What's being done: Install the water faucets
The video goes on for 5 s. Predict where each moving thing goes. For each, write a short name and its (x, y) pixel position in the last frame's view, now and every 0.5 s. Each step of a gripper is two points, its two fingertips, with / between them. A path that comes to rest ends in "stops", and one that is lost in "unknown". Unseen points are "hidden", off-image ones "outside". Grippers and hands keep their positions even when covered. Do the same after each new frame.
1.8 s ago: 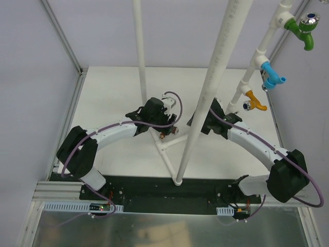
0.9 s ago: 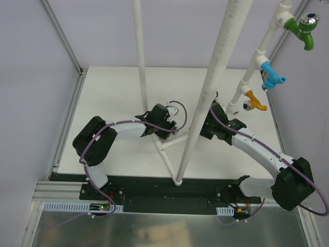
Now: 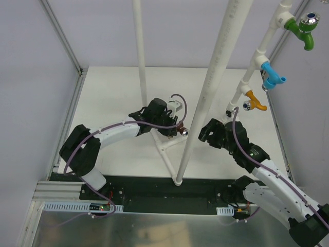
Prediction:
brown faucet with chrome knob: (178, 130) (185, 137) (187, 140) (193, 146) (192, 155) (194, 156) (202, 149) (203, 149) (204, 151) (205, 153) (206, 155)
robot's left gripper: (175, 133)/(177, 134) (180, 139)/(181, 142) (180, 141)/(181, 144) (187, 145)/(187, 148) (187, 155)/(187, 157) (190, 155)/(189, 157) (199, 149)/(198, 150) (199, 151)/(198, 152) (201, 152)/(200, 153) (201, 151)/(200, 152) (204, 148)/(200, 152)
robot's right gripper: (195, 133)/(205, 137) (196, 139)/(204, 143) (196, 141)/(204, 148) (202, 142)/(212, 144) (210, 146)/(221, 135) (216, 148)/(230, 134) (209, 162)/(216, 142) (205, 163)/(208, 143) (201, 158)/(203, 143) (200, 154)/(201, 145) (203, 158)/(204, 150)

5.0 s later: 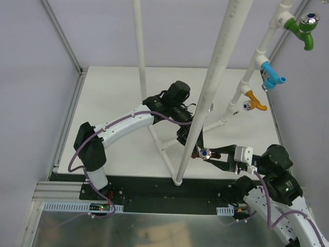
brown faucet with chrome knob: (206, 155) (208, 153) (210, 151) (212, 149) (212, 151) (213, 151) (214, 149) (215, 146) (218, 145) (221, 143) (220, 143)
robot's left gripper: (204, 148)/(200, 152) (205, 147)/(200, 152) (203, 149)/(201, 151) (202, 150)/(201, 151) (202, 152)/(200, 154) (205, 151)/(202, 152) (204, 151)/(202, 152) (205, 151)/(203, 152) (210, 149)/(206, 152) stops
robot's right gripper: (203, 158)/(204, 150) (207, 153)/(210, 146) (209, 151)/(212, 144) (208, 155)/(211, 145) (202, 160)/(205, 145) (201, 158)/(204, 146) (202, 153)/(204, 147) (204, 153)/(205, 148) (207, 148)/(209, 145) stops

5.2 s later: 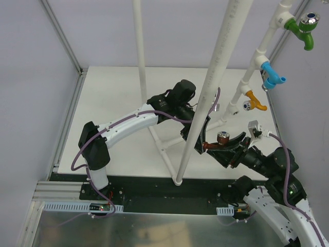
brown faucet with chrome knob: (220, 143) (219, 143) (221, 142) (221, 142) (222, 143) (222, 142) (220, 139) (216, 137) (215, 128) (215, 120) (244, 129)
robot's left gripper: (207, 151)/(205, 152) (206, 151)/(204, 151) (207, 150)/(205, 151) (207, 151)/(206, 151) (208, 152)/(206, 153) (209, 147)/(206, 149) (180, 135)/(185, 139) (178, 136)/(183, 141) (176, 138)/(181, 143) (177, 137)/(182, 145) (191, 102)/(201, 113)
robot's right gripper: (207, 150)/(209, 145) (206, 149)/(208, 146) (207, 148)/(209, 145) (208, 149)/(210, 146) (208, 151)/(210, 147) (208, 151)/(210, 148) (208, 141)/(212, 142) (201, 137)/(206, 138) (192, 130)/(197, 130) (203, 124)/(208, 125) (233, 131)/(238, 133)

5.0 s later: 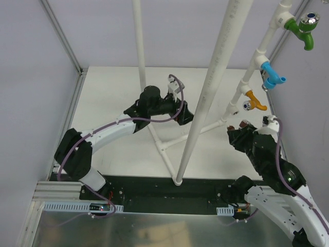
brown faucet with chrome knob: (240, 128) (287, 142) (291, 145) (290, 147) (264, 143) (240, 139) (223, 136) (209, 133) (206, 129) stops
white pipe frame with colored faucets: (211, 85) (211, 85) (211, 85) (210, 85) (188, 85) (171, 85) (170, 91) (162, 96) (144, 96) (140, 97) (133, 98)
robot's left gripper: (187, 107)/(197, 117) (215, 92)/(223, 104) (233, 89)/(241, 103) (241, 92)/(247, 103) (231, 101)/(234, 105) (212, 99)/(215, 103) (197, 99)/(201, 102) (196, 101)/(200, 104) stops
robot's right gripper: (230, 131)/(234, 133) (273, 139)/(277, 142) (277, 143)/(281, 147) (276, 145)/(280, 148) (261, 146)/(266, 148) (230, 143)/(235, 142) (215, 139)/(219, 136) (206, 137)/(210, 133) (202, 131)/(206, 127) (204, 130)/(208, 126) (206, 133)/(209, 129)

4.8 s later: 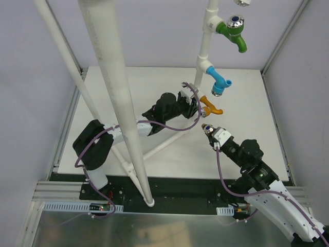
brown faucet with chrome knob: (208, 130) (206, 129) (206, 126) (207, 122) (204, 120) (202, 118) (202, 116) (201, 114) (202, 113) (209, 117) (213, 121)
white pipe frame with colored faucets: (139, 97) (124, 100) (119, 103) (116, 106) (116, 106) (116, 106) (114, 107) (115, 105) (116, 103) (123, 97) (165, 89)
robot's left gripper: (198, 103)/(201, 106) (199, 100)/(202, 103) (199, 94)/(203, 98) (199, 96)/(203, 100) (198, 97)/(202, 100) (196, 94)/(200, 97) (196, 93)/(200, 96) (195, 91)/(199, 94) (194, 91)/(197, 93) (195, 92)/(198, 94) (203, 93)/(204, 93)
robot's right gripper: (205, 132)/(209, 128) (205, 132)/(208, 128) (204, 128)/(208, 123) (204, 124)/(208, 119) (202, 123)/(205, 118) (200, 120)/(204, 115) (200, 117)/(204, 113) (201, 114)/(205, 110) (201, 112)/(205, 108) (202, 117)/(207, 113) (208, 123)/(213, 120)

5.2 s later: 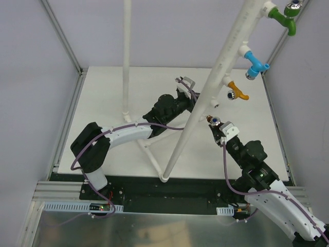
brown faucet with chrome knob: (214, 122) (215, 117) (233, 96) (262, 68) (240, 81) (226, 98) (223, 109) (220, 119) (212, 123) (201, 128) (190, 132)
white pipe frame with colored faucets: (198, 84) (220, 99) (209, 127) (180, 158) (178, 166) stops
robot's left gripper: (203, 95)/(203, 95) (196, 104)/(197, 105) (168, 86)/(168, 86) (170, 94)/(171, 94) (171, 100)/(172, 100) (167, 108)/(168, 108) (165, 116)/(166, 117) (163, 121)/(169, 124) (167, 135)/(173, 143) (155, 136)/(163, 142) (152, 137)/(160, 144)
robot's right gripper: (209, 124)/(214, 121) (208, 125)/(213, 122) (220, 79)/(227, 77) (246, 73)/(254, 71) (228, 88)/(235, 86) (218, 104)/(224, 103) (215, 115)/(220, 114) (211, 125)/(217, 125) (205, 129)/(210, 129) (180, 140)/(185, 140) (171, 143)/(185, 141)

